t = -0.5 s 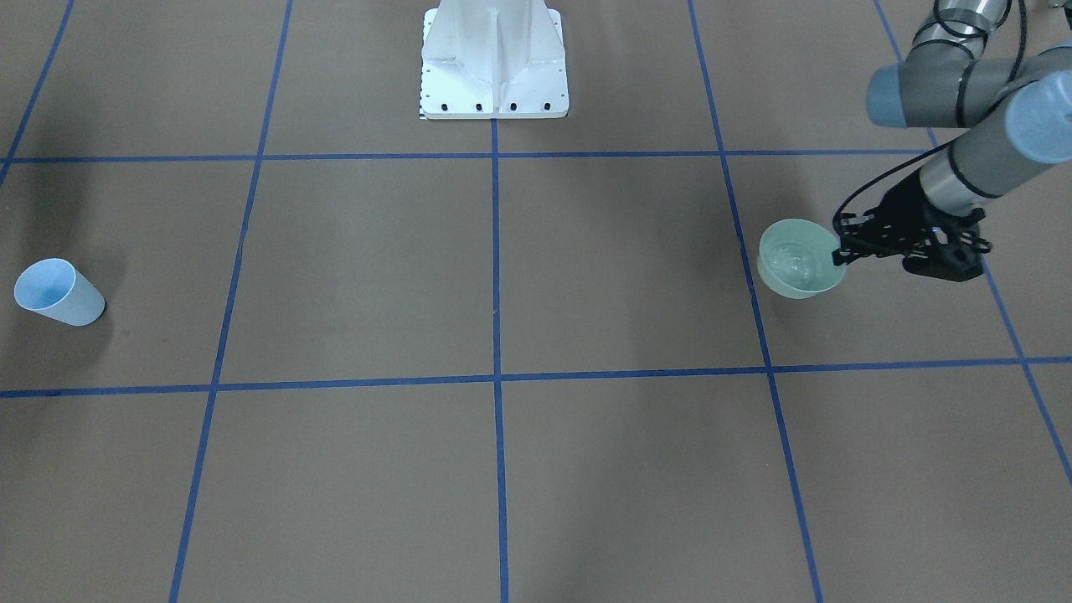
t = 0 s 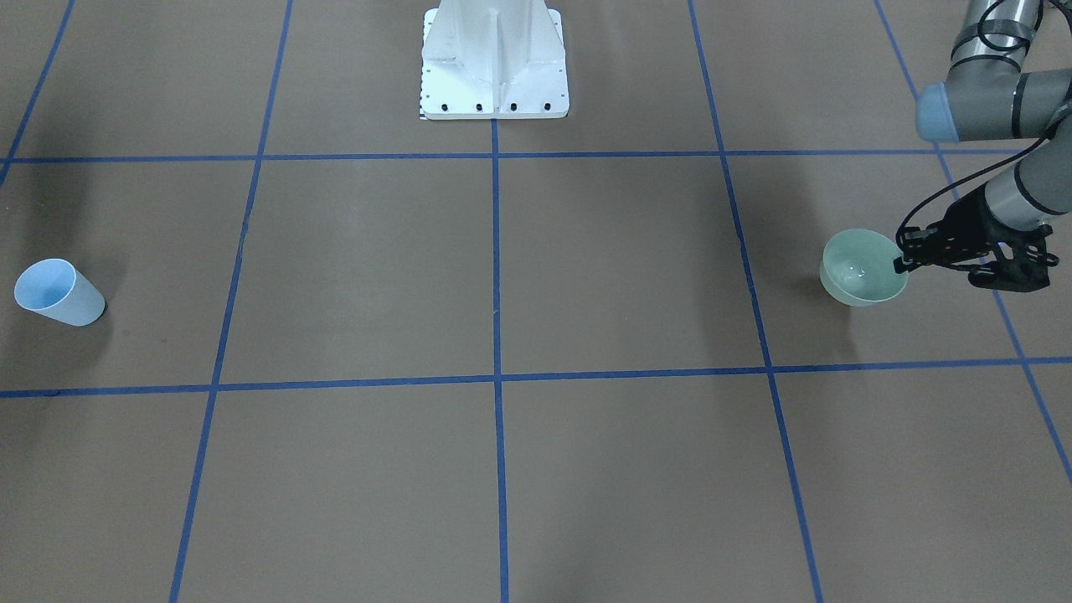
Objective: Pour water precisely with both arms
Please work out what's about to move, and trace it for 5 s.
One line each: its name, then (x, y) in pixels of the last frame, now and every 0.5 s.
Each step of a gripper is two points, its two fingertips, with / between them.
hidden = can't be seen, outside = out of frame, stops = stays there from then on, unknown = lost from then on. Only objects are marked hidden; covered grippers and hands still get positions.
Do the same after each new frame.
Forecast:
robot's left gripper: (911, 271)/(910, 271) (921, 271)/(911, 271) (989, 275)/(934, 269) outside/(1033, 263) outside outside outside outside outside outside outside

